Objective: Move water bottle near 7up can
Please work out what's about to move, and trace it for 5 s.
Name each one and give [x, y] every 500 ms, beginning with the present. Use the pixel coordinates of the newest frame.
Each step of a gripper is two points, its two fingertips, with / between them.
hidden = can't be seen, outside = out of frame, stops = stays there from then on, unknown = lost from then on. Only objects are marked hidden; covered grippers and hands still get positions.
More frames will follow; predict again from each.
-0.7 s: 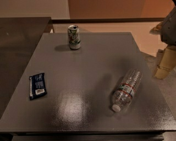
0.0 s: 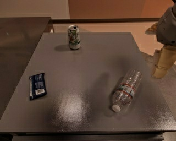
clear plastic water bottle: [127, 89] [127, 89] [127, 89] [127, 89] [127, 89] [127, 89] [124, 85] [118, 76] [111, 61] [102, 54] [93, 51]
robot gripper: [145, 33]/[154, 77] [131, 40]/[152, 83] [119, 50]/[153, 94] [115, 61]/[156, 102] [114, 71]/[152, 105] [115, 80]/[142, 104] [114, 80]/[132, 96] [110, 71]/[124, 85] [103, 56]/[114, 69] [96, 47]/[104, 59] [89, 45]/[95, 57]

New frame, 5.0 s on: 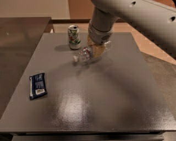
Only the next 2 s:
clear plastic water bottle: [93, 51] [86, 50] [85, 50] [87, 51] [88, 51]
green and white 7up can: [74, 37] [74, 37] [74, 37] [73, 36] [71, 35]
robot gripper: [89, 45]/[95, 57] [83, 44]/[89, 56] [81, 43]/[87, 56] [80, 42]/[88, 58] [79, 41]/[88, 60]

